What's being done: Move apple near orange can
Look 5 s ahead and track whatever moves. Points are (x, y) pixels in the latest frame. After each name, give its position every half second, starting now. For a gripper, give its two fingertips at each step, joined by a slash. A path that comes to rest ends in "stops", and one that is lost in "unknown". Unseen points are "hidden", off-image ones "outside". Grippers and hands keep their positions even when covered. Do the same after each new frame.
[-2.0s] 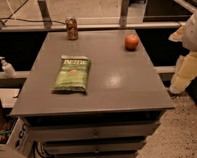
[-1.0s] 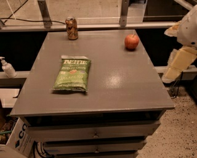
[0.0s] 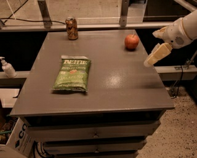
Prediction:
red apple: (132, 42) (132, 42) (132, 42) (132, 42) (132, 42) (132, 42) (132, 42) (131, 41) (129, 38) (122, 37) (115, 35)
robot gripper: (146, 64)/(153, 34) (145, 63)/(153, 33) (141, 60)/(150, 32) (137, 57)/(148, 31) (133, 55)/(147, 33) (128, 52)/(143, 34) (124, 50)/(136, 35) (125, 46)/(130, 36) (123, 43)/(128, 33) (116, 42)/(121, 32) (109, 41)/(114, 31)

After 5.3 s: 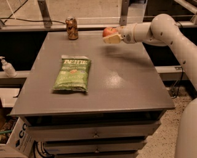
red apple: (110, 35) (99, 34) (88, 33) (85, 33) (82, 33) (81, 35) (81, 36) stops
robot gripper: (104, 40)/(109, 30) (93, 39)/(98, 29) (83, 38)/(88, 28) (79, 37)/(85, 28) (76, 37)/(82, 28) (75, 39)/(81, 30) (75, 40)/(81, 31) (75, 41)/(81, 31) (73, 44)/(83, 31) (80, 43)/(92, 28) (86, 42)/(102, 26)

